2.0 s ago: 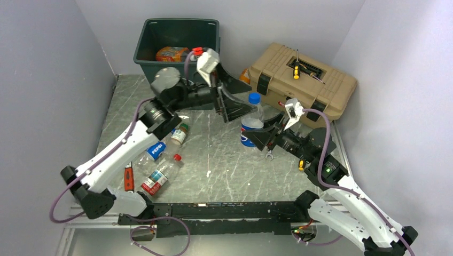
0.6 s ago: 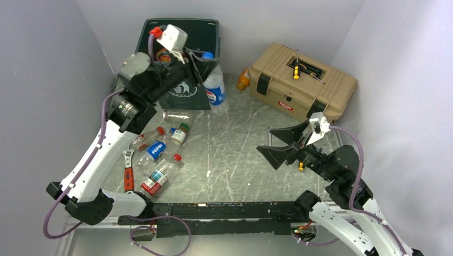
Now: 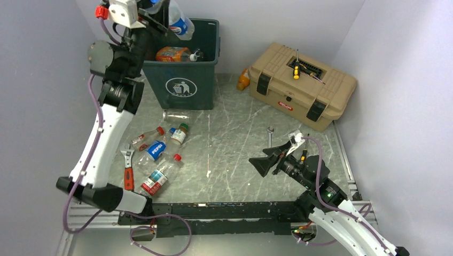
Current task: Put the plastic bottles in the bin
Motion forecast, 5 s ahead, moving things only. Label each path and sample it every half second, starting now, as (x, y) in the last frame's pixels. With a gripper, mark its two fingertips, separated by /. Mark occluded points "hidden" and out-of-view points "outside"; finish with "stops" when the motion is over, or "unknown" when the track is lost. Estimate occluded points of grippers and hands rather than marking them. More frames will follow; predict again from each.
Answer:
large Pepsi bottle with blue cap: (175, 18) (186, 40) (198, 45) (195, 49) (191, 50) (195, 48) (196, 48) (196, 49) (189, 52) (189, 53) (195, 56)
robot's left gripper: outside (177, 18)/(182, 19) (194, 32)/(199, 33) (195, 36)/(200, 38) (184, 35)/(189, 36) (185, 13)/(190, 14) (193, 32)/(198, 32) (192, 32)/(198, 34) (185, 37)/(191, 39) (182, 48)/(199, 52) (170, 22)/(191, 26)
robot's right gripper: (250, 158)/(263, 150) (249, 159)/(262, 151) (248, 160)/(261, 152) (255, 153)/(270, 148) (260, 148)/(276, 146) stops

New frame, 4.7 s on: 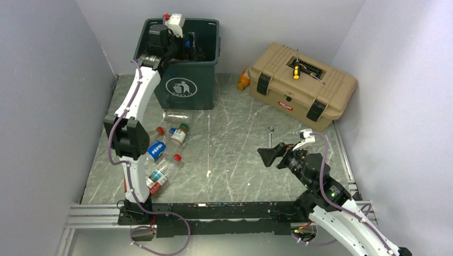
large Pepsi bottle with blue cap: (190, 53) (199, 59) stops
brown bottle with green cap: (180, 134) (180, 134) (180, 134) (180, 134) (180, 134) (180, 134) hidden hidden hidden (211, 122) (217, 135)
water bottle with red cap and red label: (161, 175) (161, 175) (161, 175) (161, 175) (161, 175) (161, 175) (159, 174) (160, 175) (160, 179) (161, 185) (163, 189)
robot's left gripper: (180, 47)/(199, 50) (169, 11)/(187, 16) (185, 56)/(199, 60) (135, 77)/(160, 82) (154, 150)/(176, 149) (170, 140)/(189, 144) (170, 142)/(186, 144) (175, 148)/(186, 150) (182, 142)/(192, 145) (207, 131)/(213, 139) (217, 143)/(219, 154)
robot's right gripper: (259, 148)/(275, 147) (257, 148)/(273, 146) (259, 148)/(275, 146) (257, 147)/(274, 146) (249, 154)/(265, 153) (246, 155)/(261, 155) (244, 155)/(259, 155) (244, 154)/(259, 154) (247, 155)/(262, 154) (244, 145)/(257, 139) (245, 139)/(254, 127)

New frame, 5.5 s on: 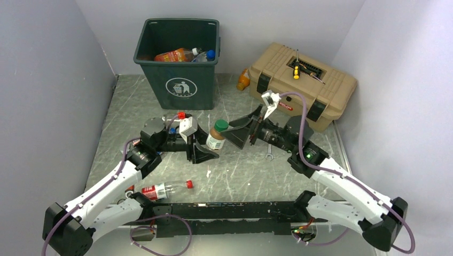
brown bottle with green cap: (217, 136) (217, 137) (218, 129) (224, 81) (216, 47) (209, 31) (205, 50) stops
robot's left gripper: (218, 143)/(219, 155) (217, 145)/(219, 156) (216, 143)/(219, 159) (205, 129)/(215, 146) (189, 119)/(206, 133) (188, 120)/(205, 133) (188, 121)/(205, 135) (182, 120)/(201, 132) (165, 119)/(187, 125) stops
robot's right gripper: (221, 132)/(229, 123) (214, 130)/(222, 123) (216, 130)/(221, 126) (231, 58)/(241, 54) (223, 12)/(233, 11) (210, 21)/(219, 19) (197, 31)/(215, 27) (197, 35)/(217, 28) (229, 122)/(243, 115) (202, 189)/(208, 176) (184, 188)/(188, 170)

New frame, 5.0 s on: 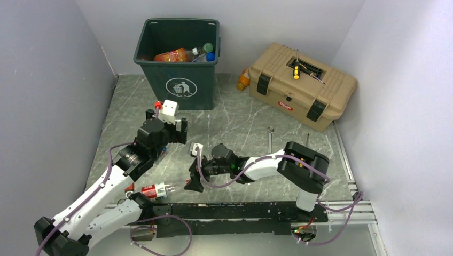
water bottle with red cap and red label: (163, 189) (163, 188) (163, 183) (169, 180) (198, 159) (215, 149) (217, 153) (216, 149) (214, 138) (213, 119) (214, 111)
robot's left gripper: (164, 120)/(186, 126) (165, 120)/(187, 126) (165, 120)/(187, 126) (165, 120)/(187, 126) (170, 117)/(191, 127) (207, 131)/(211, 155) (212, 140)/(212, 164) (213, 145)/(213, 156) (220, 137)/(222, 147) (232, 124)/(234, 131) (230, 120)/(232, 133)
robot's right gripper: (184, 188)/(188, 171) (178, 191)/(181, 174) (182, 191)/(184, 180) (189, 187)/(191, 180) (220, 174)/(225, 167) (234, 167)/(241, 162) (236, 169)/(242, 163) (229, 163)/(235, 156) (236, 163)/(251, 146) (216, 157)/(229, 138) (205, 147)/(213, 136)

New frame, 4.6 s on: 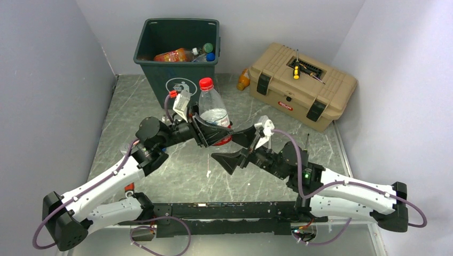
water bottle with red cap and red label: (213, 113) (214, 110) (221, 115) (219, 120) (219, 121) (215, 112) (196, 74) (171, 34) (165, 40) (165, 48) (171, 47)
robot's left gripper: (232, 123)/(233, 130) (227, 118)/(231, 135) (204, 77)/(217, 97) (213, 80)/(226, 96) (214, 92)/(225, 103) (219, 95)/(223, 101) (186, 34)/(196, 39) (162, 8)/(171, 10) (152, 22)/(161, 23) (158, 35)/(166, 35) (167, 33)/(174, 33)
robot's right gripper: (212, 154)/(224, 135) (206, 146)/(214, 135) (211, 150)/(218, 138) (211, 153)/(219, 142) (212, 154)/(219, 142) (210, 157)/(222, 139) (231, 153)/(245, 136) (229, 164)/(245, 153) (229, 169)/(244, 160) (231, 167)/(247, 158) (232, 167)/(248, 158)

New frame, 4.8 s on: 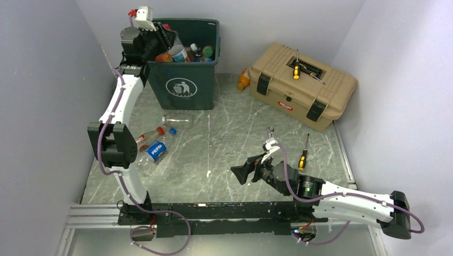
water bottle with red cap and red label: (176, 48) (160, 45) (163, 46) (163, 48) (154, 53) stops
small Pepsi bottle with blue cap: (156, 151) (156, 151) (156, 151) (156, 151) (156, 151) (156, 151) (156, 151) (158, 152) (161, 154) (169, 157) (181, 163)
robot's left gripper: (170, 33)/(177, 33) (147, 29)/(156, 29) (158, 28)/(165, 28) (162, 44)/(179, 45) (122, 14)/(147, 13) (123, 96)/(146, 90) (144, 137)/(163, 129) (158, 142)/(178, 143) (155, 146)/(172, 147) (168, 148)/(181, 150) (185, 153)/(186, 153)

